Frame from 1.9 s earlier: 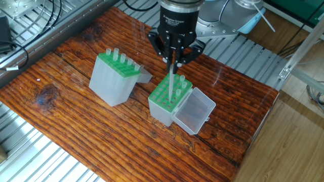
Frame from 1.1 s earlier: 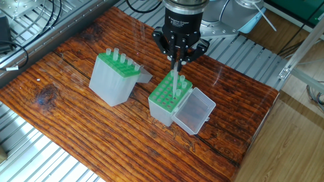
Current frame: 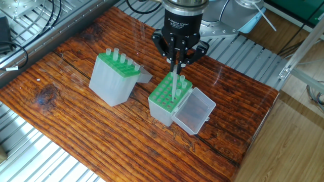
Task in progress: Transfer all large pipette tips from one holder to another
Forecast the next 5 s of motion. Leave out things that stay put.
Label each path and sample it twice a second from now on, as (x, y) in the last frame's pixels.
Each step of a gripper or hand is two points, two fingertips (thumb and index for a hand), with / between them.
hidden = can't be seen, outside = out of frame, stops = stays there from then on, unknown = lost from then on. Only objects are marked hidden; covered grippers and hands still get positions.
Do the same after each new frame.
translucent pipette tip: (175, 82) (174, 83) (173, 85) (174, 86) (172, 100) (171, 109) stops
gripper: (181, 68)/(176, 67) (180, 69)/(174, 68) (179, 71)/(174, 69) (182, 72)/(174, 70) (183, 74)/(172, 71) (180, 75)/(169, 72) (163, 71)/(153, 68) (150, 63)/(140, 60) (141, 58)/(131, 54) (137, 58)/(126, 55) (137, 56)/(127, 53)

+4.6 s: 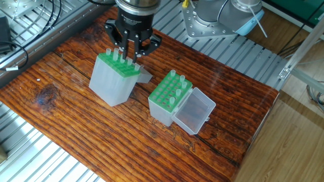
translucent pipette tip: (132, 76) (132, 76) (132, 76) (132, 76) (128, 77) (120, 70) (121, 66) (123, 62) stops
clear tip box with green rack: (116, 78) (116, 78) (116, 78) (116, 78) (115, 76) (108, 69) (109, 66) (110, 62) stops
human hand: outside outside (66, 175)/(58, 157) (104, 108)/(107, 87) (120, 97)/(120, 72) (112, 99)/(110, 76) (80, 135)/(79, 104) (47, 171)/(48, 131) outside outside outside
gripper: (137, 58)/(126, 55) (137, 56)/(127, 53) (142, 53)/(131, 50) (145, 54)/(135, 52) (154, 66)/(144, 64) (158, 77)/(150, 75) (163, 86)/(155, 84) (163, 71)/(156, 70) (160, 57)/(153, 56) (149, 46)/(139, 44) (135, 38)/(125, 35)

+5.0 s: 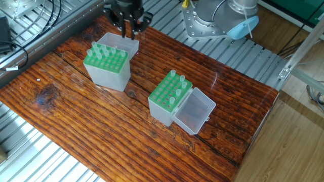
gripper: (134, 37)/(124, 35) (126, 43)/(117, 41) (126, 52)/(117, 50) (127, 54)/(118, 52) (128, 54)/(119, 51) (129, 54)/(119, 52) (129, 54)/(120, 52) (128, 55)/(121, 53) (127, 55)/(121, 53) (126, 54)/(121, 52) (126, 52)/(121, 50)

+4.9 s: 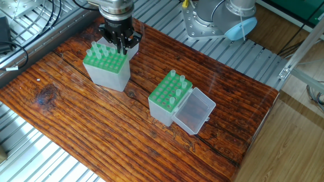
translucent pipette tip: (123, 61) (122, 58) (122, 55) (123, 53) (124, 51) (125, 47) (127, 41) (128, 38) (137, 36) (150, 43) (158, 53)
clear tip box with green rack: (110, 62) (110, 62) (110, 62) (111, 62) (113, 62) (113, 64) (114, 69) (116, 74) stops
gripper: (126, 53)/(121, 51) (126, 50)/(120, 48) (125, 47)/(119, 45) (125, 44)/(119, 43) (127, 42)/(121, 40) (129, 37)/(123, 36) (130, 32)/(124, 30) (131, 27)/(126, 26) (137, 22)/(131, 21) (151, 23)/(145, 21) (163, 34)/(157, 32)

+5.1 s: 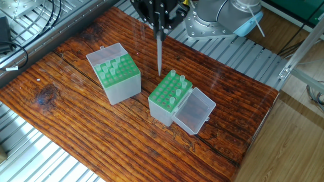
translucent pipette tip: (159, 55) (167, 59) (171, 62) (173, 63) (175, 65) (177, 67) (176, 69) (178, 69) (178, 69) (178, 70) (178, 72)
gripper: (165, 36)/(159, 34) (173, 42)/(167, 40) (177, 44)/(172, 43) (178, 47)/(173, 45) (181, 49)/(176, 48) (183, 50)/(178, 48) (182, 53)/(177, 51) (184, 53)/(179, 52) stops

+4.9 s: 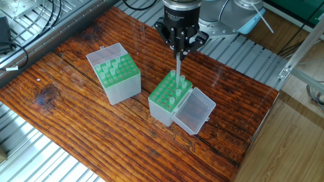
translucent pipette tip: (178, 70) (177, 79) (176, 87) (175, 94) stops
gripper: (184, 55)/(179, 53) (184, 57)/(180, 55) (185, 59)/(179, 57) (187, 61)/(177, 57) (184, 60)/(174, 56) (158, 58)/(148, 55) (127, 57)/(117, 54) (117, 56)/(108, 53) (118, 58)/(109, 56) (122, 57)/(113, 56) (123, 58)/(114, 56)

